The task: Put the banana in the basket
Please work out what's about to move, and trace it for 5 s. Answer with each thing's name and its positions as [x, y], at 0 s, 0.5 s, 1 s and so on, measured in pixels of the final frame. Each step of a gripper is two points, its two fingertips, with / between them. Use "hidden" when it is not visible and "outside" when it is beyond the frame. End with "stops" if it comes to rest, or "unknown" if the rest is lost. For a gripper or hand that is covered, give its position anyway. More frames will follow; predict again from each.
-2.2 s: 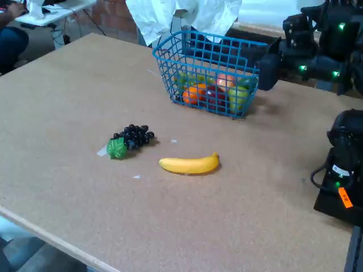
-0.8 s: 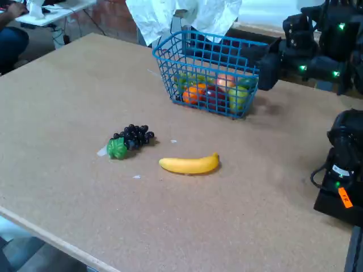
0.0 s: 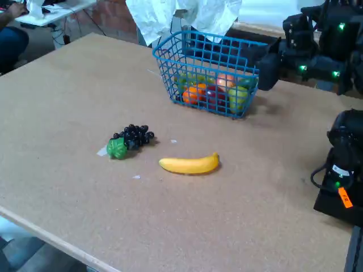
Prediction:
gripper: [241, 51]/[241, 51] [241, 48]/[241, 48] [236, 50]/[236, 50] [215, 55]/[215, 55] [205, 78]/[212, 72] [204, 95]/[216, 85] [192, 132]/[200, 122] [191, 160]/[197, 148] [186, 166]/[190, 153] [180, 174]/[183, 162] [180, 170]/[182, 163]

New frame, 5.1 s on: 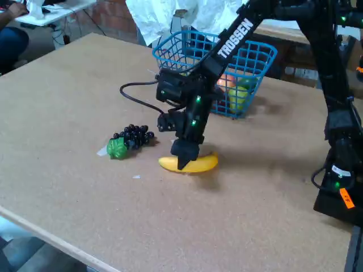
yellow banana: [188, 164] [174, 140] [166, 32] hidden hidden [230, 28] [223, 42] [217, 72] [216, 78] stops
gripper: [180, 169]/[182, 163] [165, 145]/[168, 138] [154, 33]/[161, 24] outside outside [214, 25]/[223, 21] [207, 35]/[217, 31] [202, 36]/[216, 32] [202, 32]/[217, 28] [205, 14]/[217, 11] [205, 2]/[205, 2]

